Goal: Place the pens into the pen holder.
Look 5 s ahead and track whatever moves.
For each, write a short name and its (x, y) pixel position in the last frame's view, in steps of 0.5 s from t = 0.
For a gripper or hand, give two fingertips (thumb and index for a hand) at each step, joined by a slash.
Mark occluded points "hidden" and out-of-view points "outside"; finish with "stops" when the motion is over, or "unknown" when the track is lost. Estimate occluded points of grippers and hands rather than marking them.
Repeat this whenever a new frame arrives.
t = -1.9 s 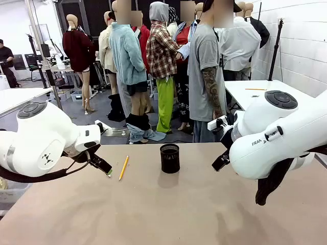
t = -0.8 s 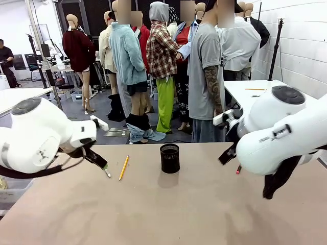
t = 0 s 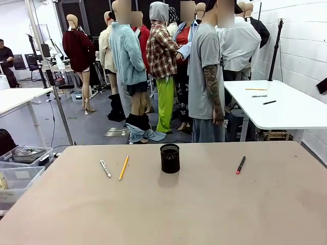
hand (tattooed) on the left: (222, 121)/(219, 125) (236, 103)/(233, 106) (248, 93)/(247, 97) (258, 97)/(260, 99) (265, 97)/(269, 99) (258, 82)/(262, 85) (246, 76)/(247, 81) (245, 76)/(246, 80) (245, 78)/(247, 81) (251, 88)/(254, 91) (255, 94)/(259, 96)
robot's right gripper: outside/(322, 92) outside (302, 127)/(277, 139) (295, 133)/(270, 144) (291, 141)/(267, 148) (265, 148)/(242, 148) (254, 159)/(232, 158) (250, 166)/(228, 164) (248, 167)/(231, 166) (241, 169)/(235, 168) (239, 167)/(236, 167)

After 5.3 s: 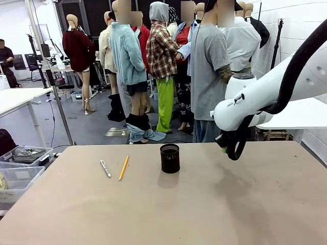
black pen with red tip: hidden (190, 136) (182, 134) (173, 131) (167, 130) (164, 136) (164, 142) (165, 148) (166, 153) stops
robot's right gripper: (227, 153)/(225, 154) (190, 137)/(189, 138) (181, 125)/(181, 127) (177, 134)/(177, 135) (168, 133)/(168, 134) (164, 140)/(164, 141) (165, 145)/(165, 146) (170, 144)/(170, 148) (205, 133)/(203, 140) (264, 135)/(255, 144) outside/(320, 150)

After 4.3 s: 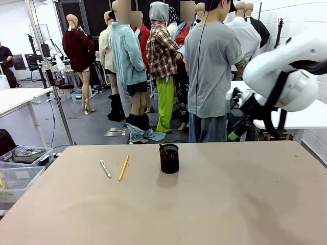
orange-yellow pencil: hidden hidden (246, 78) (244, 79) (244, 79) (243, 78) (240, 79) hidden hidden (161, 88) (167, 91)
grey and white pen: hidden hidden hidden hidden hidden hidden hidden hidden hidden (161, 88) (167, 92)
hand (tattooed) on the left: outside outside (249, 75)/(249, 80) (247, 75)/(248, 81) (247, 76)/(248, 81) (245, 76)/(247, 81) (235, 76)/(238, 81) (214, 77)/(215, 81) (182, 80)/(180, 84) (163, 83)/(161, 87) (166, 87)/(168, 90)
hand on the right: outside outside (247, 79)/(245, 85) (245, 80)/(244, 85) (245, 80)/(244, 86) (244, 80)/(244, 86) (235, 79)/(237, 86) (225, 83)/(227, 90) (217, 99)/(219, 107) (215, 115)/(217, 122) (221, 130)/(224, 137)
robot's left gripper: outside outside outside (52, 125)/(30, 119) (81, 139)/(58, 139) (80, 137)/(57, 139) (107, 154)/(85, 158) (110, 157)/(90, 160) (113, 166)/(92, 170) (112, 168)/(97, 172) (108, 170)/(102, 171)
robot's right gripper: (237, 130)/(231, 139) (318, 145)/(301, 152) outside/(323, 152) outside/(320, 150) stops

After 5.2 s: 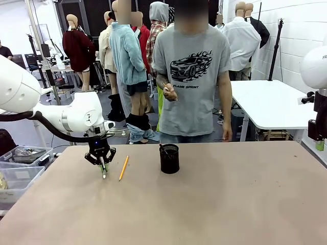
white pen: (103, 168) (107, 160) (111, 153) (103, 145) (87, 137) (64, 129) (77, 118) (113, 111) (143, 121) (153, 127) (160, 129)
orange-yellow pencil: (169, 92) (158, 95) (147, 97) (149, 107) (160, 122) (168, 144) (170, 155) stops
grey and white pen: (170, 93) (158, 96) (146, 98) (148, 108) (160, 122) (168, 147) (171, 159) stops
black pen with blue end: hidden hidden (143, 103) (150, 112) (161, 128) (167, 147) (168, 157) stops
hand (tattooed) on the left: (167, 88)/(170, 91) (154, 90)/(158, 94) (141, 92)/(145, 97) (144, 102)/(149, 108) (157, 115)/(163, 123) (169, 128)/(165, 138) (158, 131)/(151, 139) (143, 138)/(140, 144) (139, 141)/(136, 146) (142, 141)/(139, 146) (148, 142)/(145, 147)
hand on the right: (224, 137)/(226, 142) (215, 137)/(218, 143) (205, 138)/(210, 145) (209, 138)/(213, 145) (221, 139)/(225, 146) (225, 140)/(229, 146) (216, 140)/(221, 146) (201, 141)/(206, 146) (197, 140)/(200, 146) (199, 140)/(202, 146) (203, 141)/(207, 146)
robot's left gripper: (106, 170)/(103, 171) (110, 168)/(108, 168) (115, 153)/(114, 152) (116, 150)/(115, 150) (106, 136)/(106, 135) (44, 135)/(45, 134) (76, 121)/(77, 121) (113, 114)/(114, 114) (144, 123)/(144, 123) (151, 128)/(152, 127) (163, 133)/(163, 133)

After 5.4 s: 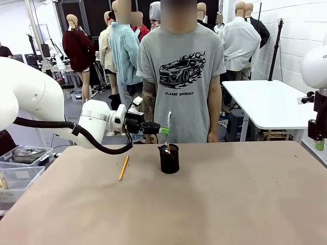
white pen: (168, 129) (169, 136) (171, 154) stops
robot's left gripper: (169, 132)/(170, 131) (171, 140)/(171, 139) (169, 143)/(171, 139) (162, 131)/(164, 127) (131, 125)/(131, 121) (121, 145)/(118, 142) (126, 153)/(121, 151) (126, 158)/(120, 157) (126, 166)/(120, 164) (129, 168)/(123, 167) (128, 168)/(127, 168)

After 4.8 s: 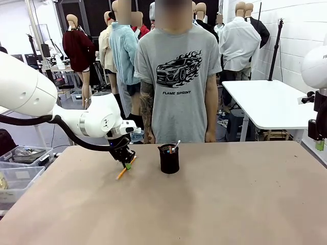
long yellow pencil: (126, 168) (125, 168) (129, 149) (143, 121) (154, 118) (163, 121) (165, 126) (167, 131) (170, 143) (171, 150) (171, 150)
robot's left gripper: (129, 168)/(125, 167) (127, 169)/(126, 168) (130, 154)/(129, 153) (145, 119)/(144, 119) (147, 120)/(147, 119) (165, 121)/(165, 120) (168, 128)/(168, 127) (169, 131)/(169, 130) (170, 133)/(170, 132) (169, 134)/(171, 130) (156, 128)/(158, 124)

